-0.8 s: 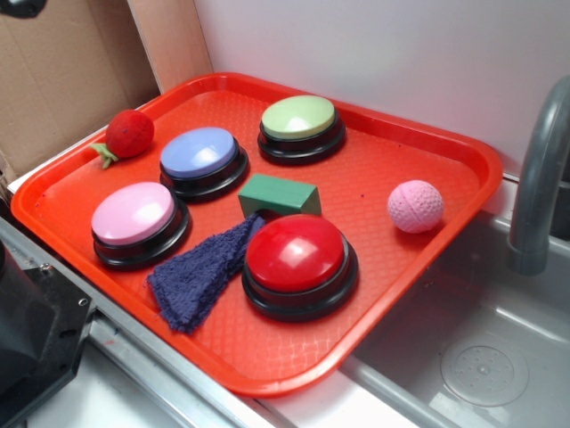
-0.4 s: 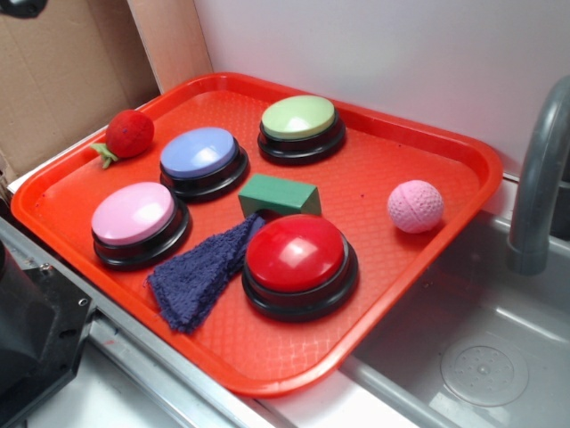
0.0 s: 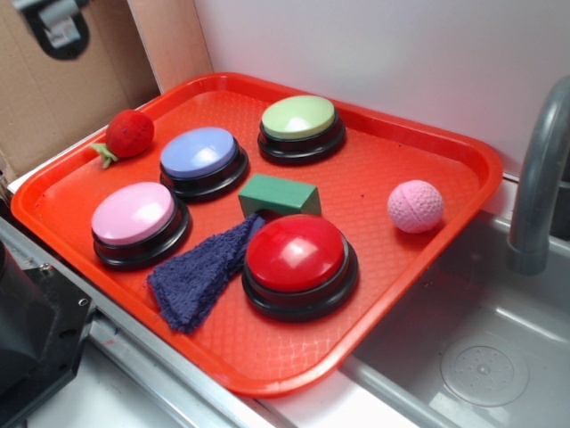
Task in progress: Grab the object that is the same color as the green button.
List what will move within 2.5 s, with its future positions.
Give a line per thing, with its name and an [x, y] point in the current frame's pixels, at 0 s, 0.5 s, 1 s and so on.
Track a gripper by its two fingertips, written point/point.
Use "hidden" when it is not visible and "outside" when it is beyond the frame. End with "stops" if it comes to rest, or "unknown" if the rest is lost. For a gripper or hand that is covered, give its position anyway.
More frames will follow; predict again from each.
green rectangular block: [280, 199] [280, 199] [280, 199] [280, 199] [275, 198] [264, 194]
robot's right gripper: [51, 18]/[77, 48] [173, 60]/[168, 108] [241, 114]/[217, 164] [284, 161]/[256, 210] [302, 186]/[274, 229] [287, 192]/[266, 225]

